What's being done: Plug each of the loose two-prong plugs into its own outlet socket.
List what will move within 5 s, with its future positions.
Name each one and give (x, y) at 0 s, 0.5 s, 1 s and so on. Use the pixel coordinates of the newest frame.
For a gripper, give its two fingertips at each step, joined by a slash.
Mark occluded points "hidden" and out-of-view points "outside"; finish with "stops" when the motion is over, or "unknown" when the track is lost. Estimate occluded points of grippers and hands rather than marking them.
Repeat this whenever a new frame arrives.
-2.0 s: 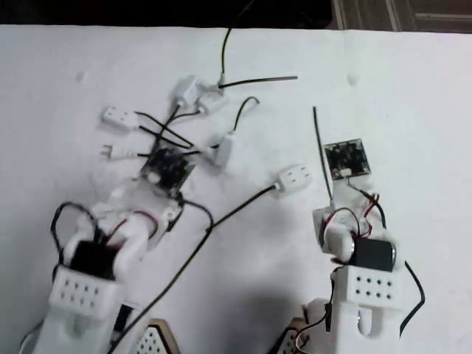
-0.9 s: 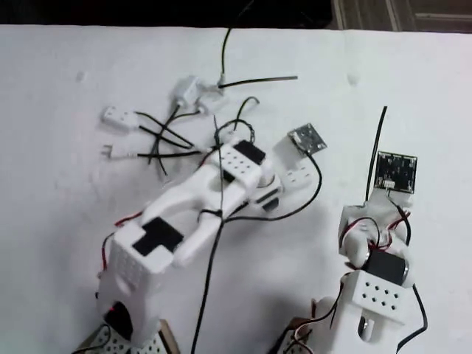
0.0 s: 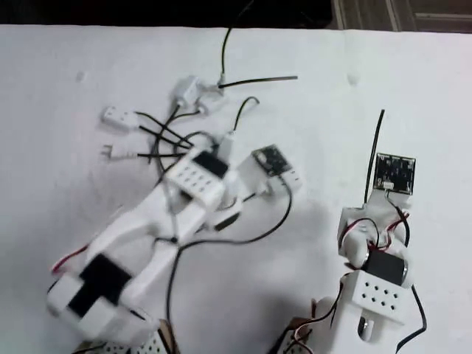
white outlet socket with black cord: (274, 189) (272, 190) (272, 191) (256, 202) (225, 226) (208, 236) stops
white two-prong plug with black cord: (367, 193) (367, 193) (367, 193) (367, 193) (367, 193) (339, 192) (258, 194) (221, 195) (217, 208) (224, 205) (223, 206)
left gripper: (241, 190)/(251, 206) (240, 187)/(252, 210) (264, 182)/(275, 203) (255, 195)/(262, 206) (226, 221)/(232, 231) (190, 220)/(201, 233) (143, 198)/(159, 203) (138, 198)/(157, 201) (138, 199)/(157, 203) (139, 201)/(157, 205) (139, 203)/(157, 208)
right gripper: (356, 212)/(370, 215) (356, 212)/(370, 215) (356, 212)/(370, 215) (356, 212)/(370, 215) (356, 212)/(370, 215) (330, 212)/(344, 212) (262, 211)/(275, 205) (229, 210)/(241, 204) (224, 226)/(235, 218) (226, 229)/(238, 221) (226, 230)/(238, 222)

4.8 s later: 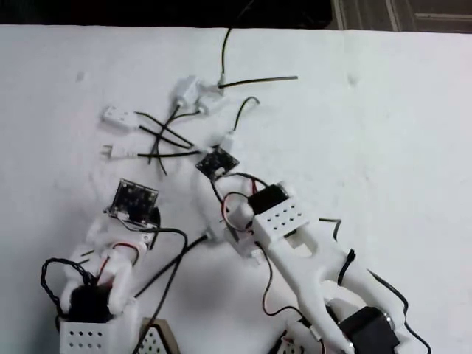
white two-prong plug with black cord: (225, 204) (221, 209) (214, 216) (214, 209) (204, 194) (193, 204) (204, 213) (221, 222) (230, 195) stops
left gripper: (139, 203)/(157, 207) (139, 204)/(157, 208) (139, 204)/(157, 208) (139, 204)/(157, 208) (134, 193)/(155, 197) (145, 182)/(173, 188) (152, 185)/(181, 195) (159, 192)/(186, 205) (125, 197)/(143, 199) (127, 206)/(140, 209) (127, 206)/(141, 209)
right gripper: (227, 229)/(239, 221) (224, 232)/(236, 223) (225, 234)/(236, 225) (223, 232)/(235, 223) (218, 223)/(230, 214) (207, 231)/(219, 221) (208, 234)/(220, 223) (212, 235)/(225, 224) (227, 205)/(240, 198) stops

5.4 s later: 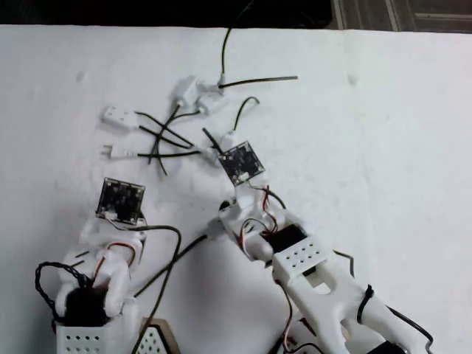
white outlet socket with black cord: (209, 235) (209, 235) (212, 242) (212, 245) (212, 245) (214, 245) (215, 246) (215, 246) (211, 231) (217, 197) (224, 168)
white two-prong plug with black cord: (229, 195) (229, 195) (231, 207) (230, 212) (231, 211) (232, 211) (233, 211) (235, 209) (234, 189) (230, 155) (231, 123)
left gripper: (128, 206)/(141, 209) (128, 206)/(141, 209) (128, 206)/(141, 209) (128, 206)/(141, 209) (136, 200)/(157, 205) (163, 209)/(187, 221) (197, 226)/(216, 249) (218, 231)/(231, 256) (220, 218)/(230, 235) (224, 180)/(235, 194) (229, 148)/(241, 160)
right gripper: (223, 202)/(238, 197) (226, 201)/(240, 196) (228, 215)/(240, 209) (227, 218)/(240, 211) (232, 216)/(248, 209) (264, 196)/(281, 192) (305, 174)/(320, 173) (314, 173)/(329, 173) (316, 173)/(330, 173) (333, 168)/(347, 170) (351, 164)/(366, 168)

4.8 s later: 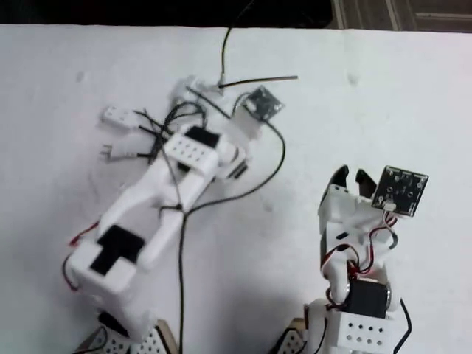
white outlet socket with black cord: (221, 175) (228, 158) (229, 165) stops
white two-prong plug with black cord: (228, 133) (235, 109) (220, 120) (220, 120) (220, 120) (220, 120) (220, 120) (218, 121) stops
white outlet socket with black cord: (133, 124) (133, 124) (133, 124) (133, 124) (133, 124) (133, 124) (133, 124) (130, 137) (127, 149) (133, 170) (142, 192)
white two-prong plug with black cord: (137, 153) (137, 153) (137, 153) (137, 153) (137, 153) (137, 153) (137, 153) (138, 161) (139, 168) (149, 182) (162, 197)
white outlet socket with thin curved cord: (226, 136) (223, 133) (223, 133) (223, 133) (223, 133) (223, 133) (223, 133) (221, 132) stops
white plug with thin dark cord: (187, 142) (185, 141) (185, 141) (185, 141) (185, 141) (185, 141) (185, 141) (182, 144) (180, 148) stops
left gripper: (228, 155)/(239, 167) (230, 139)/(245, 150) (223, 139)/(242, 149) (162, 135)/(184, 147) (100, 130)/(127, 146) (105, 113)/(134, 123) (105, 108)/(135, 110) (101, 121)/(124, 126) (98, 134)/(113, 142) (106, 155)/(119, 163) (118, 176)/(130, 185)
right gripper: (346, 165)/(360, 168) (360, 163)/(374, 167) (409, 163)/(422, 171) (382, 162)/(395, 168) (354, 161)/(368, 164) (346, 160)/(360, 164) (345, 161)/(359, 164) stops

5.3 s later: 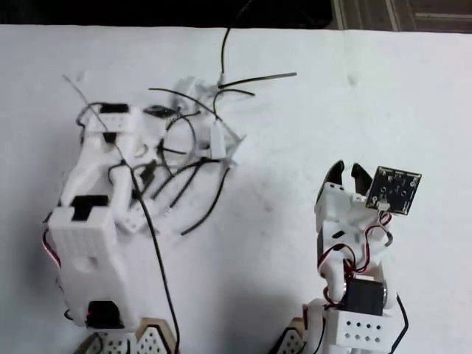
white outlet socket with black cord: (147, 206) (143, 232) (143, 231) (145, 229) (146, 229) hidden (148, 228) stops
white two-prong plug with black cord: (170, 206) (179, 214) (179, 214) (179, 214) (189, 214) (201, 220) (204, 235) (203, 243) (202, 243) (202, 244) (206, 247)
left gripper: (125, 190)/(136, 198) (139, 211)/(154, 221) (151, 209)/(172, 226) (170, 215)/(192, 235) (179, 214)/(189, 226) (200, 210)/(209, 220) (206, 206)/(224, 220) (150, 207)/(177, 216) (95, 209)/(125, 209) (81, 211)/(112, 208) (80, 211)/(110, 209)
right gripper: (341, 160)/(355, 163) (341, 160)/(354, 163) (336, 161)/(350, 163) (336, 161)/(350, 163) (336, 161)/(350, 163) (336, 161)/(350, 163) (332, 164)/(346, 166) (276, 197)/(291, 192) (215, 227)/(230, 217) (199, 234)/(213, 225) (203, 235)/(215, 229)

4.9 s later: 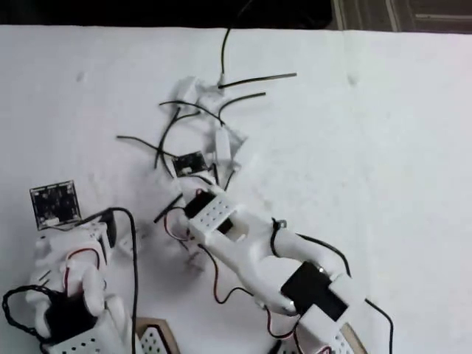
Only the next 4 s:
white two-prong plug with black cord: (202, 245) (223, 256) (243, 268) (246, 265) (245, 266) (239, 265) (230, 246) (217, 202) (219, 176)
right gripper: (201, 236)/(213, 229) (215, 233)/(225, 228) (229, 231)/(236, 226) (233, 247)/(243, 240) (235, 277)/(249, 267) (238, 281)/(250, 271) (231, 257)/(242, 249) (223, 225)/(235, 217) (222, 199)/(235, 191)

